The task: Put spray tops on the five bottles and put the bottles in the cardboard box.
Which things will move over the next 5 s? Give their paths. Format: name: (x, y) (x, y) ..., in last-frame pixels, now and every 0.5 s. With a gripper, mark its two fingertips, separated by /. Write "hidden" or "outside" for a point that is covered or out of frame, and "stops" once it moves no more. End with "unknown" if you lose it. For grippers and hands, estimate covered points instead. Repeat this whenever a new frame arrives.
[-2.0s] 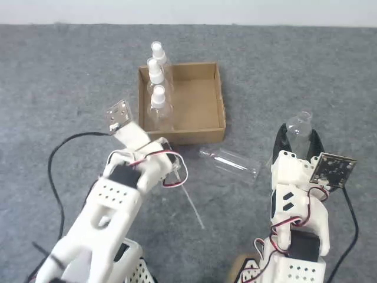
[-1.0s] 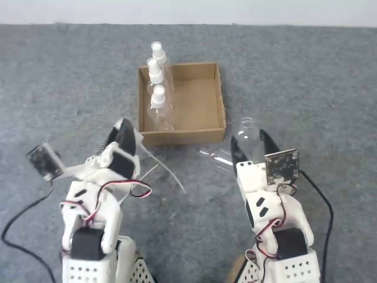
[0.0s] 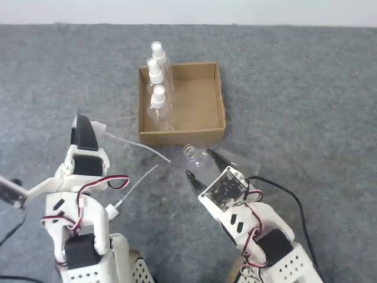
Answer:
clear plastic bottle: (204, 167) (201, 170) (200, 171) (200, 171) (199, 173) (198, 174) (197, 175) (199, 174) stops
white spray top with tube: (114, 137) (109, 132) (116, 131) (120, 131) (121, 131) (122, 131) (122, 130) (151, 149) (168, 155) (176, 157) (183, 158)
left gripper: (77, 119)/(79, 114) (70, 118)/(73, 112) (77, 115)/(81, 110) (82, 115)/(86, 109) (82, 114)/(87, 108) (82, 113)/(87, 107) (82, 112)/(87, 107) (118, 122)/(123, 117) (141, 126)/(148, 121) (152, 131)/(160, 128) (162, 137)/(171, 136)
right gripper: (186, 169)/(207, 149) (182, 173)/(200, 151) (181, 174)/(199, 152) (180, 174)/(199, 152) (179, 176)/(197, 153) (178, 177)/(196, 155) (177, 178)/(195, 156) (179, 176)/(197, 154) (180, 177)/(198, 155) stops

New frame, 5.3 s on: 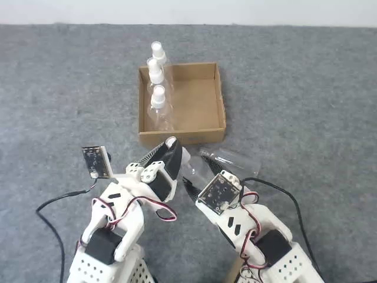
clear plastic bottle: (202, 174) (203, 173) (202, 172) (202, 171) (199, 170) (193, 170) (182, 171) (177, 171) (175, 168) (175, 163) (177, 160)
white spray top with tube: (187, 159) (187, 154) (187, 153) (187, 152) (184, 152) (177, 151) (162, 154) (164, 159) (173, 163) (179, 166) (179, 162)
left gripper: (168, 141)/(178, 140) (178, 155)/(197, 154) (174, 152)/(197, 151) (156, 140)/(180, 136) (134, 134)/(156, 125) (115, 130)/(135, 117) (114, 129)/(133, 115) (126, 132)/(147, 121) (139, 135)/(163, 128) (145, 137)/(170, 132) (132, 135)/(156, 127)
right gripper: (183, 176)/(201, 155) (185, 174)/(204, 152) (185, 172)/(204, 150) (184, 170)/(204, 149) (181, 170)/(201, 149) (174, 170)/(194, 147) (158, 172)/(178, 146) (155, 175)/(175, 148) (157, 175)/(178, 148) (160, 174)/(181, 148) (164, 171)/(184, 147)

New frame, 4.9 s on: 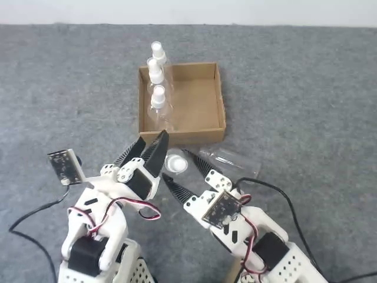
clear plastic bottle: (176, 162) (185, 154) (185, 154) (188, 152) (201, 139) (207, 115) (193, 90) (189, 80) (190, 79) (192, 79) (195, 78)
white spray top with tube: (177, 163) (186, 154) (186, 154) (189, 152) (205, 139) (214, 116) (199, 88) (193, 74) (193, 69) (193, 64) (196, 61)
left gripper: (141, 136)/(165, 130) (97, 131)/(120, 119) (88, 140)/(95, 139) (95, 150)/(99, 149) (96, 151)/(101, 150) (97, 152)/(102, 151) (98, 153)/(103, 152) (96, 153)/(101, 152) (93, 153)/(98, 151) (90, 152)/(94, 150) (89, 152)/(93, 150)
right gripper: (161, 173)/(182, 149) (172, 165)/(193, 141) (172, 164)/(193, 141) (175, 162)/(197, 140) (187, 147)/(213, 128) (192, 121)/(222, 104) (179, 96)/(210, 78) (175, 83)/(205, 67) (178, 79)/(205, 66) (180, 74)/(205, 65) (183, 72)/(208, 64)

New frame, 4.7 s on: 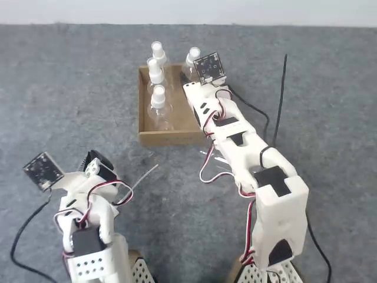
clear plastic bottle: (231, 164) (231, 164) (231, 164) (231, 164) (231, 164) (231, 164) (231, 164) hidden (231, 164) (231, 167) (228, 178)
right gripper: (181, 73)/(206, 64) (184, 71)/(209, 64) (186, 76)/(212, 68) (188, 80)/(214, 71) (193, 80)/(220, 71) (203, 95)/(231, 86) (213, 132)/(239, 118) (216, 164)/(236, 144) (219, 174)/(235, 151) (222, 179)/(236, 155) (222, 191)/(234, 165)

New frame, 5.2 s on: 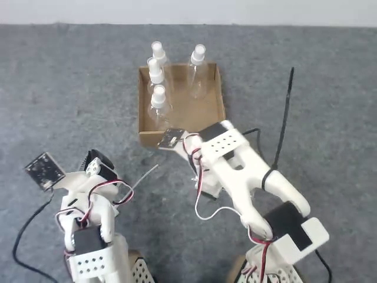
clear plastic bottle: (227, 185) (230, 192) (233, 195) (233, 196) (228, 194) (222, 193) (219, 192) hidden hidden hidden hidden
left gripper: (90, 151)/(94, 149) (90, 151)/(94, 149) (90, 151)/(94, 149) (90, 151)/(94, 149) (90, 151)/(94, 149) (90, 151)/(94, 149) (90, 151)/(94, 149) (90, 151)/(94, 149) (92, 165)/(96, 162) (90, 168)/(94, 165) (90, 173)/(95, 172)
right gripper: (221, 197)/(233, 171) (224, 204)/(235, 179) (227, 206)/(236, 182) (228, 207)/(236, 184) (221, 205)/(231, 182) (215, 203)/(225, 180) (208, 200)/(221, 177) (206, 197)/(221, 175) (206, 186)/(225, 167) stops

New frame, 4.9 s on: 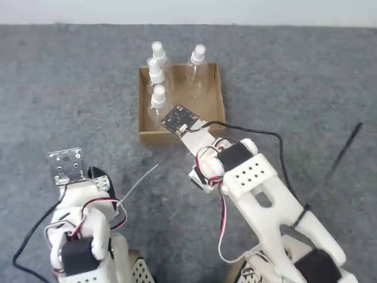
white spray top with tube: (123, 199) (123, 199) (123, 199) (115, 190) (110, 183) (115, 186) (115, 186) (104, 184) (110, 181) (115, 178) (115, 179)
left gripper: (89, 169)/(93, 167) (96, 192)/(103, 190) (114, 212)/(120, 211) (103, 205)/(109, 204) (88, 189)/(94, 187) (67, 156)/(72, 154) (92, 197)/(97, 196) (92, 202)/(97, 201) (85, 183)/(90, 181) (82, 169)/(87, 167) (92, 177)/(100, 172)

